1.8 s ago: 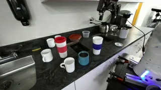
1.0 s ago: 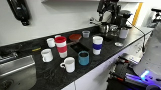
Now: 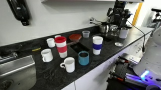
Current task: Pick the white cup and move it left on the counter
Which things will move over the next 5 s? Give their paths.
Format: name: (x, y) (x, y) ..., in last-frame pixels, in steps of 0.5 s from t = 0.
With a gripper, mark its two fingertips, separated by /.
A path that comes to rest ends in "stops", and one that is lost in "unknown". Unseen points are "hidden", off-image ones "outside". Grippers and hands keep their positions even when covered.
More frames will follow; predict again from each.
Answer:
gripper: (119, 23)/(109, 22) (120, 23)/(110, 22) (123, 22)/(114, 21) (127, 21)/(118, 21) (127, 21)/(118, 21) (127, 22)/(119, 22) (127, 25)/(119, 26) (126, 25)/(118, 26) (126, 26)/(118, 27) (125, 27)/(118, 27) (123, 28)/(116, 29)

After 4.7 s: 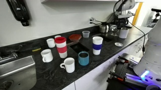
white cup: (124, 33) (124, 33) (124, 33) (124, 33) (124, 32) (125, 31) (123, 29) (121, 28) (120, 29) (114, 30) (107, 34)
gripper: (124, 28)/(117, 28) (123, 29)/(116, 29) (125, 30)/(119, 30) (123, 31)/(119, 31) (121, 31)/(120, 31) (121, 29)/(121, 29) (120, 26)/(120, 26) (117, 26)/(117, 26) (117, 26)/(116, 26) (113, 27)/(112, 27) (105, 31)/(104, 31)

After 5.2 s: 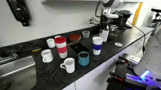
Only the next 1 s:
white cup: (104, 35) (102, 40) (103, 41)
gripper: (101, 33)/(101, 33) (100, 37)/(99, 37) (100, 38)/(99, 39)

